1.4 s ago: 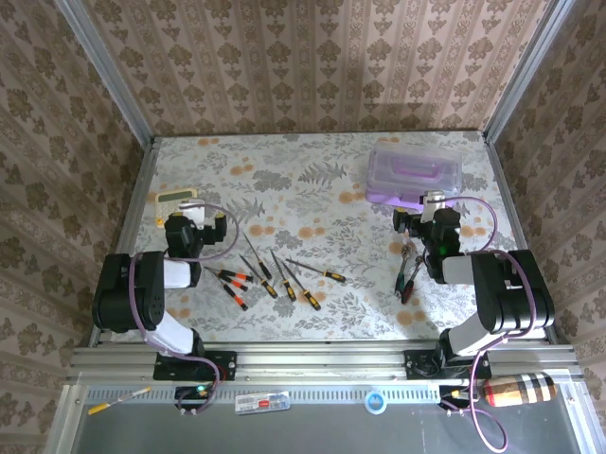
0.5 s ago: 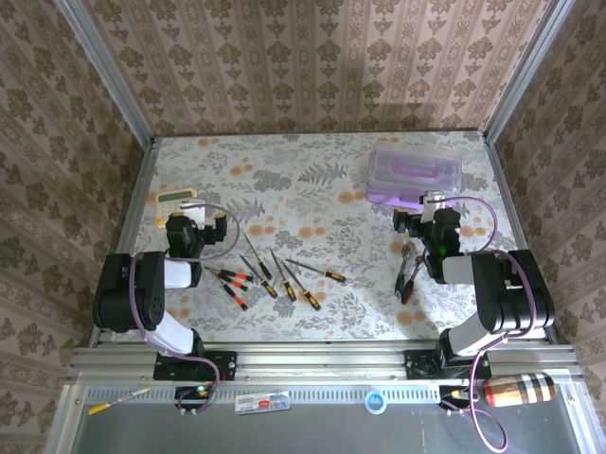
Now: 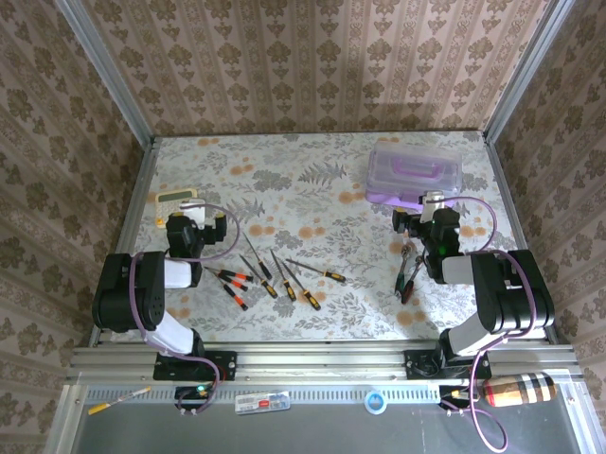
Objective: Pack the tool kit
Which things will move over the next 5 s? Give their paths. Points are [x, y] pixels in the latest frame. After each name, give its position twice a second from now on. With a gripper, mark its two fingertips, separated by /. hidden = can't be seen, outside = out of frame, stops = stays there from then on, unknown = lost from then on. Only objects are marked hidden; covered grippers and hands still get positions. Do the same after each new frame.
purple toolbox with clear lid: [414, 176] [414, 176] [414, 176] [414, 176] [414, 176] [414, 176] [414, 176] [414, 176] [414, 176] [414, 177] [398, 170]
robot's left gripper: [186, 213]/[218, 215] [186, 214]/[218, 215] [185, 214]/[217, 215] [177, 219]/[210, 217] [151, 182]/[191, 178] [146, 163]/[181, 152] [173, 161]/[192, 139] [226, 171]/[251, 158] [226, 177]/[253, 170] [222, 176]/[246, 163] [235, 180]/[258, 167]
robot's right gripper: [400, 208]/[431, 206] [400, 208]/[431, 206] [400, 208]/[431, 206] [400, 208]/[432, 207] [409, 183]/[444, 185] [431, 181]/[459, 203] [431, 191]/[454, 217] [426, 186]/[446, 214] [426, 183]/[443, 209] [421, 168]/[437, 195] [415, 167]/[425, 192]

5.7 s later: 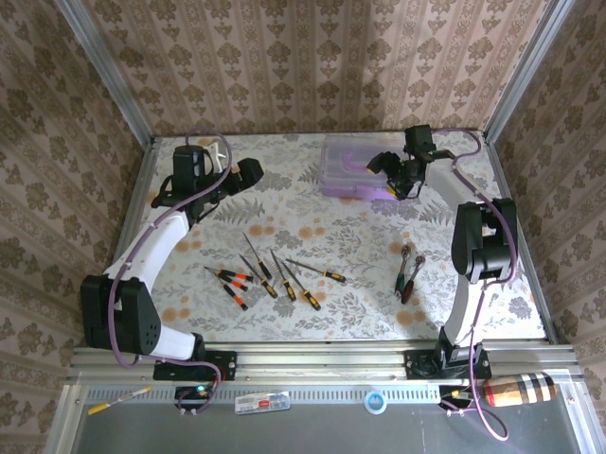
purple toolbox with clear lid: [365, 167] [366, 178] [368, 181] [368, 183] [357, 183] [334, 189] [328, 193] [323, 196] [319, 199] stops
robot's left gripper: [238, 181]/[261, 170] [250, 176]/[276, 167] [309, 148]/[336, 150] [325, 159]/[351, 164] [317, 182]/[341, 186] [304, 199]/[330, 202] [285, 161]/[316, 167] [289, 169]/[320, 174] [292, 178]/[321, 186] [295, 186]/[318, 192] [292, 185]/[313, 189]
robot's right gripper: [370, 172]/[387, 190] [380, 177]/[402, 191] [385, 179]/[409, 191] [383, 179]/[404, 195] [366, 169]/[387, 183] [336, 165]/[357, 178] [334, 172]/[355, 184] [335, 201]/[354, 210] [344, 194]/[365, 204] [354, 204]/[370, 218] [341, 193]/[348, 210]

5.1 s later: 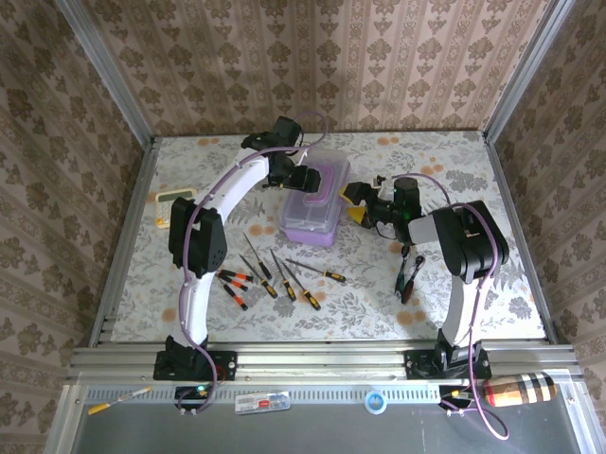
robot's right gripper: [340, 192]/[347, 209] [337, 186]/[342, 203] [338, 185]/[341, 202] [339, 184]/[340, 201] [341, 183]/[342, 201] [345, 182]/[345, 201] [351, 176]/[351, 194] [339, 183]/[341, 201] stops

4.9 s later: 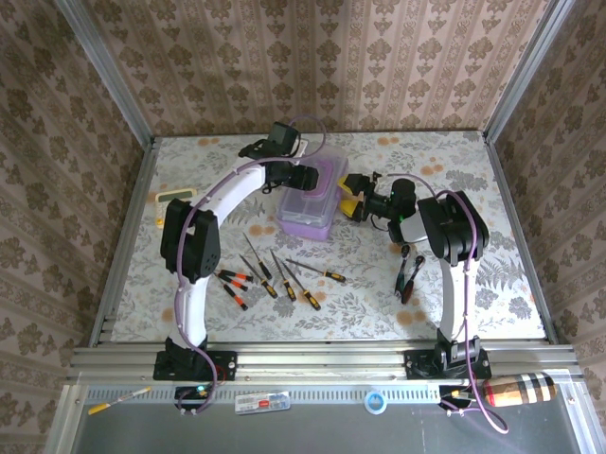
purple toolbox with clear lid: [312, 192] [313, 191] [314, 190] [319, 192] [324, 194] [326, 193] [328, 192] [330, 191] stops
robot's left gripper: [290, 181]/[311, 186] [289, 181]/[310, 185] [290, 179]/[311, 184] [292, 179]/[314, 184] [300, 182]/[321, 183] [305, 181]/[325, 178] [305, 183]/[325, 180] [306, 184]/[326, 180] [307, 184]/[326, 180] [305, 187]/[331, 182] [247, 193]/[276, 185]
robot's right gripper: [337, 182]/[337, 200] [342, 176]/[341, 198] [367, 157]/[362, 176] [363, 176]/[363, 195] [353, 182]/[355, 201] [347, 178]/[351, 196] [346, 178]/[352, 196] [349, 183]/[357, 200] [349, 180]/[358, 197] [344, 176]/[352, 193] [336, 169]/[346, 184]

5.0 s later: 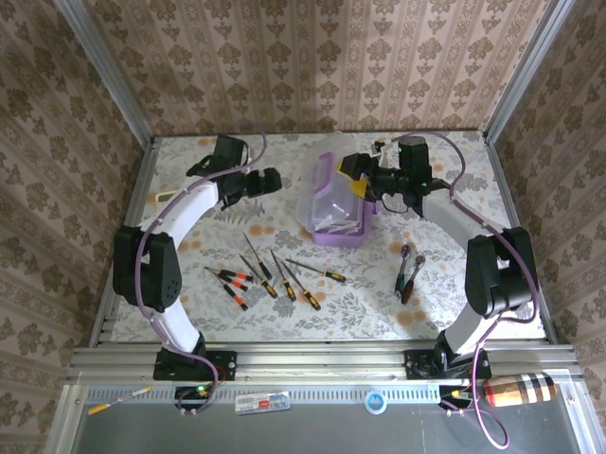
purple toolbox with clear lid: [334, 190] [333, 189] [332, 188] [331, 187] [327, 188] [324, 188] [313, 189] [318, 192] [329, 196] stops
robot's left gripper: [248, 192]/[277, 185] [243, 207]/[271, 198] [239, 209]/[267, 201] [237, 212]/[265, 204] [234, 220]/[261, 211] [237, 216]/[264, 207] [239, 217]/[264, 207] [241, 216]/[266, 206] [241, 210]/[266, 200] [239, 205]/[264, 194] [236, 204]/[261, 193]
robot's right gripper: [336, 169]/[346, 184] [320, 166]/[334, 179] [310, 161]/[325, 174] [297, 158]/[314, 170] [283, 158]/[300, 170] [276, 159]/[294, 170] [288, 157]/[309, 165] [340, 181]/[362, 188] [361, 180]/[383, 188] [381, 193]/[399, 201] [373, 207]/[385, 214]

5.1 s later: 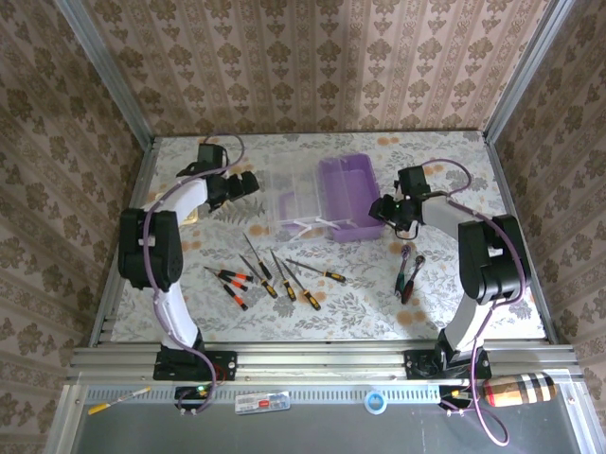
green-handled ratchet wrench: [401, 271] [401, 271] [401, 271] [401, 271] [401, 271] [401, 271] [401, 271] [401, 271] [397, 264] [391, 249] [369, 205]
robot's left gripper: [227, 200]/[253, 189] [232, 209]/[257, 197] [219, 175]/[247, 161] [235, 170]/[259, 162] [263, 179]/[281, 170] [284, 192]/[301, 184] [287, 194]/[303, 186] [291, 197]/[307, 190] [291, 198]/[307, 190] [278, 200]/[301, 192] [248, 196]/[274, 186]
robot's right gripper: [372, 213]/[383, 219] [366, 217]/[374, 222] [364, 220]/[377, 230] [391, 213]/[418, 225] [414, 252]/[425, 256] [399, 262]/[407, 265] [394, 267]/[405, 270] [393, 270]/[402, 273] [392, 269]/[396, 270] [388, 251]/[391, 252] [365, 204]/[369, 204]

